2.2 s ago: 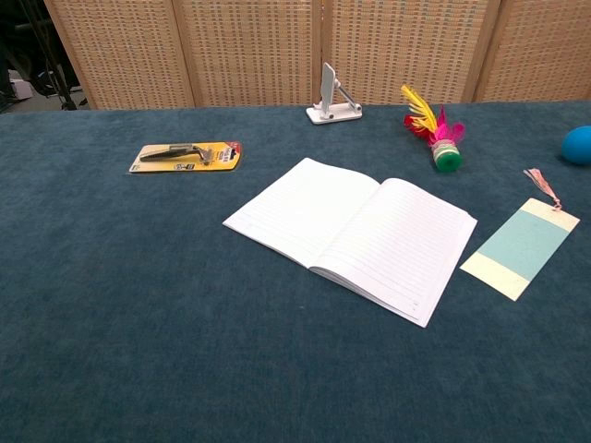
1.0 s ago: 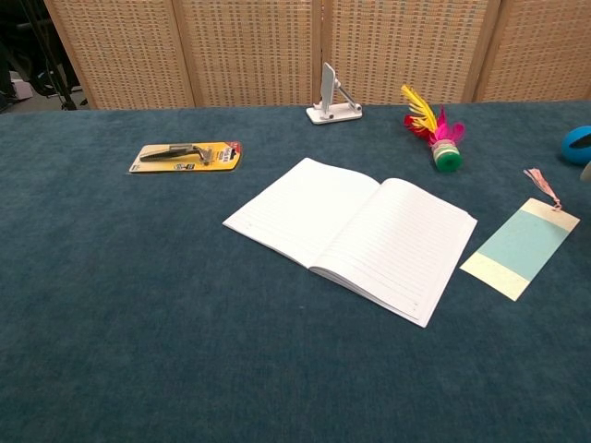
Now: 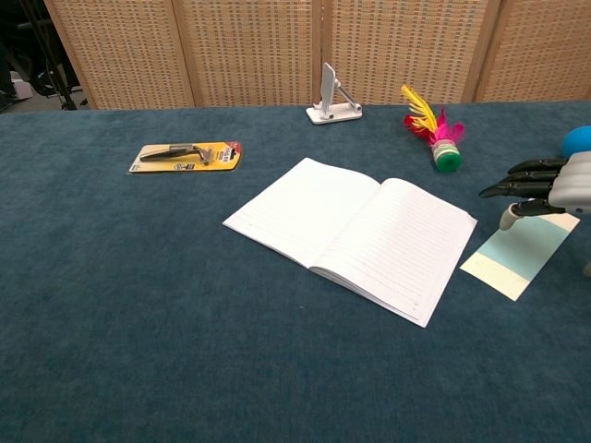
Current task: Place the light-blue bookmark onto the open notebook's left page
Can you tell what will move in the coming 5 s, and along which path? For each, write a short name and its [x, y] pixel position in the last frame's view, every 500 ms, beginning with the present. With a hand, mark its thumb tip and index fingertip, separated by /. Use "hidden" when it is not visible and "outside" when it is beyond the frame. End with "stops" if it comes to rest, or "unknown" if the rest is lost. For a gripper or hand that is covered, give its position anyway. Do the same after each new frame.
light-blue bookmark with tassel: [522, 245] [522, 245] [522, 245] [522, 245] [533, 246] [513, 209] [416, 172] [319, 183] [316, 207] [326, 205] [307, 207]
right five-fingered robot hand: [585, 271]/[502, 229] [569, 269]/[490, 227] [561, 268]/[483, 228] [559, 269]/[486, 235] [557, 270]/[501, 238] [534, 240]/[480, 205] [436, 197]/[385, 168] [343, 199]/[296, 174] [336, 221]/[292, 200] [351, 217]/[302, 199] [340, 203]/[262, 178]

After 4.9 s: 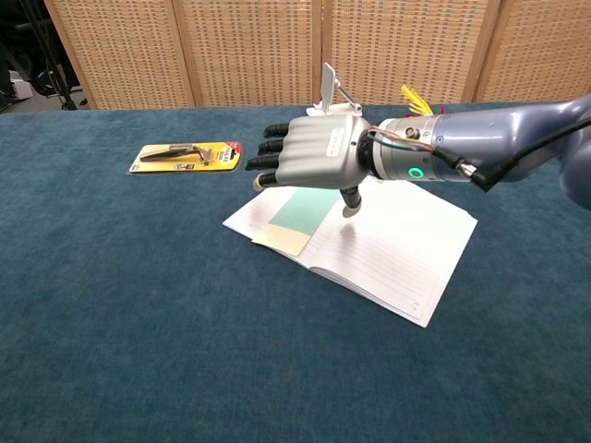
light-blue bookmark with tassel: [307, 207] [307, 207] [307, 207] [308, 207] [312, 209] [321, 210] [327, 212] [330, 211] [329, 210] [326, 212] [323, 213]
right five-fingered robot hand: [345, 215]/[257, 189] [328, 174]/[278, 156] [332, 172]/[303, 185] [331, 191]/[298, 195] [338, 201]/[304, 204] [348, 203]/[315, 204] [355, 211]/[323, 208] [357, 212]/[328, 206] [354, 215]/[327, 204] [350, 219]/[322, 205] [349, 221]/[319, 206]

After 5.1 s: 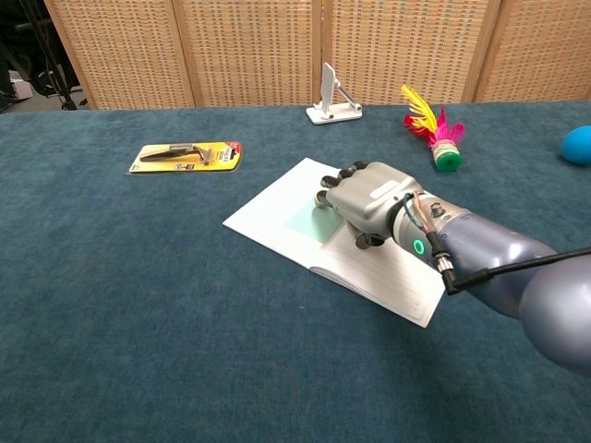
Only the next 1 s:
right five-fingered robot hand: [348, 221]/[319, 206] [334, 212]/[299, 190] [330, 179]/[285, 118]

